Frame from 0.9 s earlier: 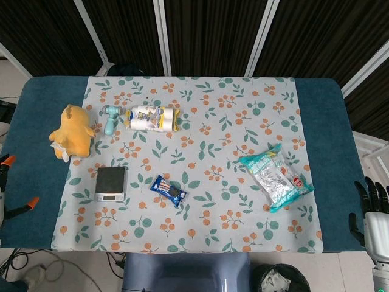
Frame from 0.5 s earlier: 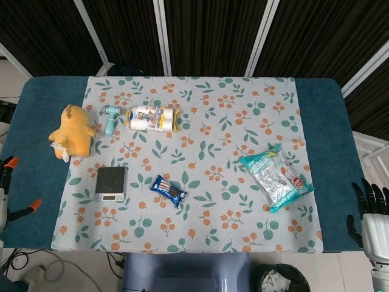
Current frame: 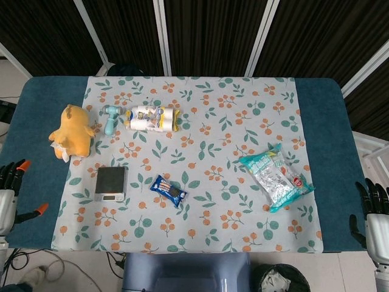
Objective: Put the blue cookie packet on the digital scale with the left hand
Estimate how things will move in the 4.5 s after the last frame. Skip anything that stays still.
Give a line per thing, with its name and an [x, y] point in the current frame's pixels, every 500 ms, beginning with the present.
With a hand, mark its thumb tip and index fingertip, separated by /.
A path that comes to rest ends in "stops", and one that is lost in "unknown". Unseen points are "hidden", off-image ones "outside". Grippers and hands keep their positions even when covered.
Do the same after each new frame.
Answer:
blue cookie packet: [168, 190] [168, 190] [168, 190] [168, 190] [169, 190] [166, 186] [121, 173] [107, 171] [108, 174] [107, 178]
left robot hand: [47, 204]/[29, 162] [94, 192]/[101, 150] [140, 194]/[158, 159] [160, 201]/[182, 172] [167, 200]/[184, 179] [166, 194]/[179, 178] [123, 183]/[130, 163] [110, 180]/[115, 161] [110, 183]/[115, 165] [107, 189]/[115, 163]
right robot hand: [353, 215]/[357, 182] [355, 216]/[359, 184] [356, 215]/[361, 182] [360, 214]/[366, 181] [361, 214]/[368, 181] [361, 214]/[369, 181] [357, 215]/[363, 182] stops

